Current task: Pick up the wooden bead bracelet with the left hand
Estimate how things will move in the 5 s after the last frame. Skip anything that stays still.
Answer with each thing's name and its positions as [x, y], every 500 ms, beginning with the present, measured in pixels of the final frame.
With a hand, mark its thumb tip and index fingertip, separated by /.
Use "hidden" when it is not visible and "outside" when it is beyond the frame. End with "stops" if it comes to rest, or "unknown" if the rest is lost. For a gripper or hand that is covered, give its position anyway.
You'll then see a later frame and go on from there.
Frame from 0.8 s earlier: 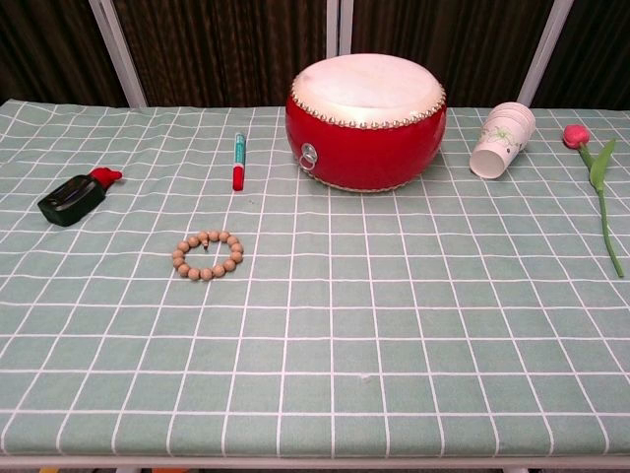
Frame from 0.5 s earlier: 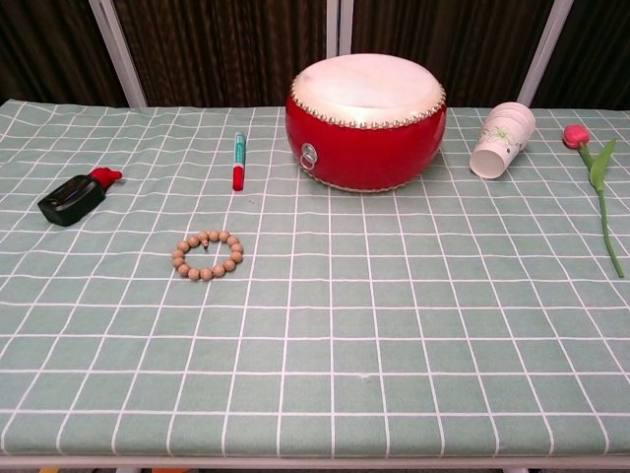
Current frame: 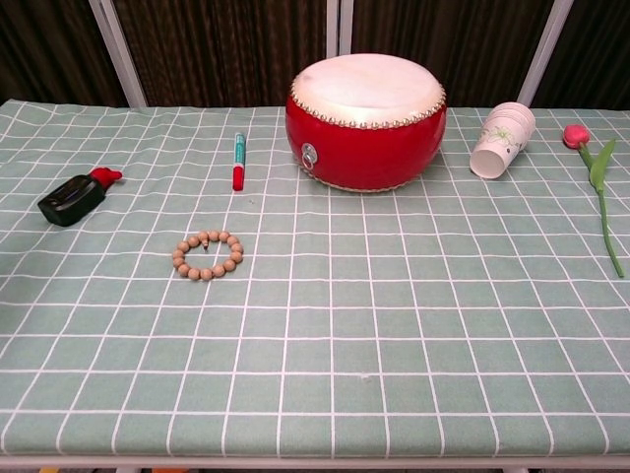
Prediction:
wooden bead bracelet: [208, 255] [208, 255] [208, 255] [208, 255] [208, 255] [194, 258] [182, 242] [172, 200] [164, 182] [144, 182] [144, 184]
left robot hand: outside [142, 237]/[184, 207] [173, 274]/[205, 250] [183, 278]/[210, 257] [186, 280]/[198, 266] [188, 278]/[189, 266] [181, 235]/[185, 223] [156, 156]/[171, 174] [133, 113]/[159, 159] [141, 132]/[137, 163] [143, 138]/[138, 166]

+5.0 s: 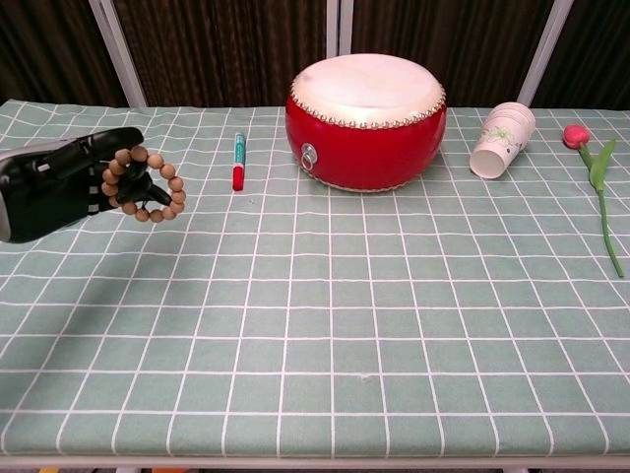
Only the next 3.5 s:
wooden bead bracelet: [144, 184] [134, 189] [143, 184] [149, 184] [152, 185] [154, 185] [164, 184] [170, 183]
left robot hand: [143, 138]/[138, 166] [141, 148]/[127, 170] [125, 133]/[136, 165] [127, 135]/[146, 166] [140, 152]/[148, 168] [145, 156]/[151, 168] [149, 154]/[165, 171] [141, 140]/[179, 172]

